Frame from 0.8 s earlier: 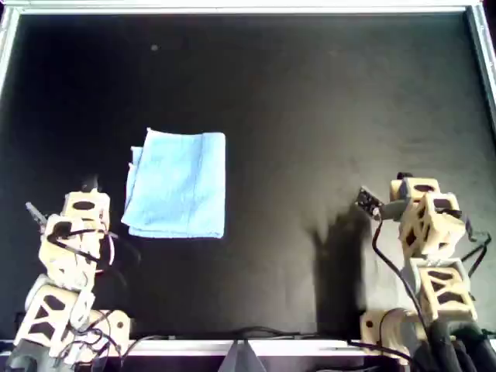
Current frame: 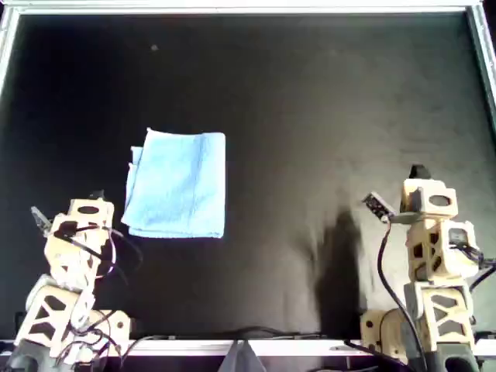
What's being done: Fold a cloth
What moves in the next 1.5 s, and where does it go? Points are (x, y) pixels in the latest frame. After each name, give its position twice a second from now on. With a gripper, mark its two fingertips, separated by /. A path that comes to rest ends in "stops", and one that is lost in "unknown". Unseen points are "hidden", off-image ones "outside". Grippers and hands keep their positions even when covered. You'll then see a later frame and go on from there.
left gripper: (103, 191)/(98, 191) (102, 223)/(96, 223) (98, 249)/(93, 249) (96, 260)/(91, 260)
right gripper: (420, 165)/(414, 165) (405, 200)/(399, 200) (397, 221)/(391, 221) (396, 236)/(391, 236)

